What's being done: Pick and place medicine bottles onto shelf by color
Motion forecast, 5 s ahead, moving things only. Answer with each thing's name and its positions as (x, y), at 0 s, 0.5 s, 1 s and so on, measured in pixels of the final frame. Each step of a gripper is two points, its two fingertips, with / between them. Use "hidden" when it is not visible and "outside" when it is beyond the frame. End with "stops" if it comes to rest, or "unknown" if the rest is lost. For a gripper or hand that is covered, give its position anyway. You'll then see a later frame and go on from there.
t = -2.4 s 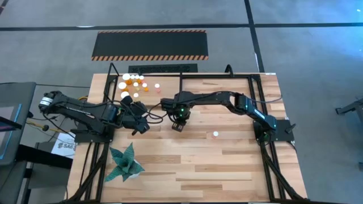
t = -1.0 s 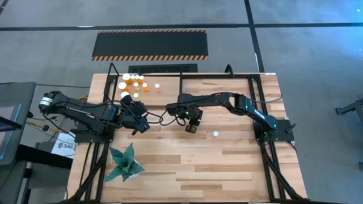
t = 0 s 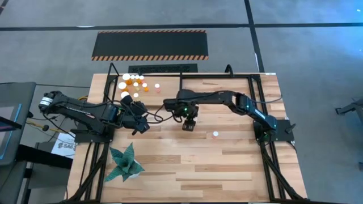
small amber bottle with white cap: hidden hidden (195, 121) (195, 121) (195, 121) (195, 121) (194, 121) (194, 121) (193, 121) (178, 112) (162, 103)
robot's left gripper: (143, 107)/(148, 114) (150, 107)/(154, 114) (174, 112)/(176, 120) (193, 115)/(193, 123) (196, 115)/(197, 122) (196, 115)/(198, 122) (195, 115)/(197, 121) (196, 119)/(197, 122) (195, 118)/(195, 122) (182, 113)/(182, 117) (157, 98)/(159, 101)
robot's right gripper: (195, 125)/(197, 117) (207, 112)/(209, 104) (227, 113)/(232, 105) (228, 122)/(232, 114) (228, 122)/(233, 115) stops

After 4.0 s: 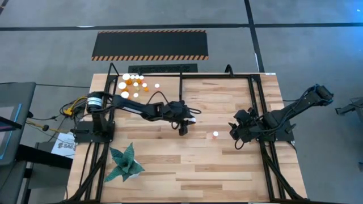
small amber bottle with white cap: (193, 121) (178, 112) (162, 103) (149, 96) (147, 97) (146, 97) (146, 97) hidden (146, 97) stops
robot's left gripper: (195, 118)/(195, 122) (182, 113)/(182, 117) (157, 98)/(159, 101) (147, 94)/(151, 95) (145, 94)/(148, 95) (144, 93)/(149, 95) (146, 91)/(153, 94) (159, 94)/(164, 100) (171, 104)/(172, 113) stops
robot's right gripper: (228, 123)/(234, 117) (228, 123)/(233, 117) (228, 123)/(233, 117) (228, 123)/(233, 117) (228, 123)/(233, 117) (228, 123)/(233, 117) (228, 123)/(233, 117) (228, 123)/(233, 117) (228, 123)/(233, 117) (228, 123)/(233, 117) (217, 119)/(221, 114)

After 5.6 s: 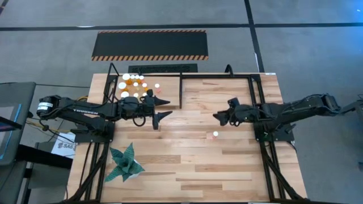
small pink bottle with white cap: (216, 135) (216, 135) hidden hidden hidden (200, 120) (185, 112) hidden hidden hidden hidden
robot's left gripper: (170, 102)/(172, 111) (170, 104)/(172, 112) (170, 104)/(172, 112) (170, 104)/(172, 112) (169, 103)/(171, 111) (169, 104)/(171, 112) (160, 105)/(163, 112) (152, 107)/(155, 113) (144, 104)/(148, 110) (140, 103)/(144, 109) (140, 103)/(144, 109)
robot's right gripper: (213, 113)/(218, 111) (211, 127)/(216, 124) (211, 135)/(216, 130) (212, 138)/(216, 132) (213, 136)/(215, 134) (199, 126)/(201, 122) (185, 115)/(187, 111) (173, 113)/(175, 108) (163, 109)/(164, 104) (159, 102)/(161, 97) (156, 99)/(157, 95)

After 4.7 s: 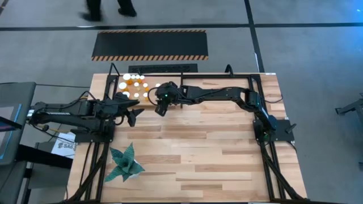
robot's right gripper: (157, 101)/(159, 96) (155, 96)/(157, 92) (154, 98)/(157, 95) (164, 114)/(167, 110) (164, 120)/(167, 116) (164, 121)/(168, 117) (168, 122)/(173, 115) (179, 125)/(182, 116) (194, 110)/(196, 101) (215, 113)/(220, 105) (213, 116)/(217, 108)

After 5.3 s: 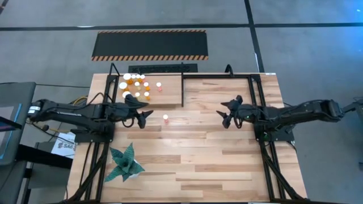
small pink bottle with white cap: (166, 119) (166, 119) (166, 119) (166, 119) (166, 119) (166, 119) (166, 119) (166, 119) (166, 119) (167, 118) (169, 106)
robot's left gripper: (149, 104)/(153, 111) (153, 107)/(157, 113) (154, 107)/(158, 113) (156, 108)/(159, 116) (162, 110)/(164, 118) (165, 111)/(169, 119) (165, 112)/(168, 119) (164, 112)/(169, 121) (165, 112)/(169, 118) (167, 115)/(168, 118) (170, 104)/(173, 107)

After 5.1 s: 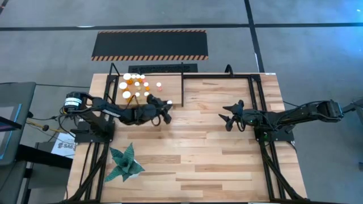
small pink bottle with white cap: (170, 104) (161, 97) stops
robot's left gripper: (170, 102)/(172, 105) (163, 93)/(166, 95) (157, 93)/(161, 94) (157, 93)/(160, 95) (157, 93)/(160, 95) (157, 94)/(161, 95) (157, 93)/(163, 95) (156, 87)/(162, 90) (151, 74)/(157, 78) (146, 74)/(151, 77) (142, 72)/(147, 76)

